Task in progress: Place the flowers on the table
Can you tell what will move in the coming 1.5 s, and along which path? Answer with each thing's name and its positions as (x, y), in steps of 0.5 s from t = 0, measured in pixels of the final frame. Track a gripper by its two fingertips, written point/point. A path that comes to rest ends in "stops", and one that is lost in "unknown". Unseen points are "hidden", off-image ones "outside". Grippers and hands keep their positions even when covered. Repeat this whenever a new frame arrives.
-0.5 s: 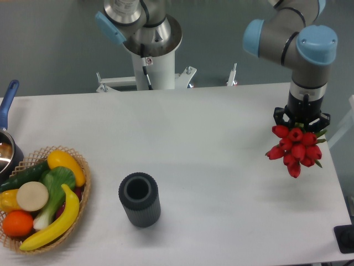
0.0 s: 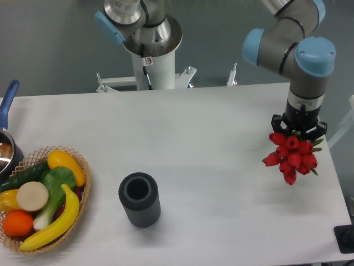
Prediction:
red tulip bouquet: (293, 155) (275, 168) (257, 182) (249, 188)
black robot gripper: (293, 138)/(300, 140) (277, 149)/(295, 155) (261, 159)/(290, 170) (254, 164)/(288, 176)

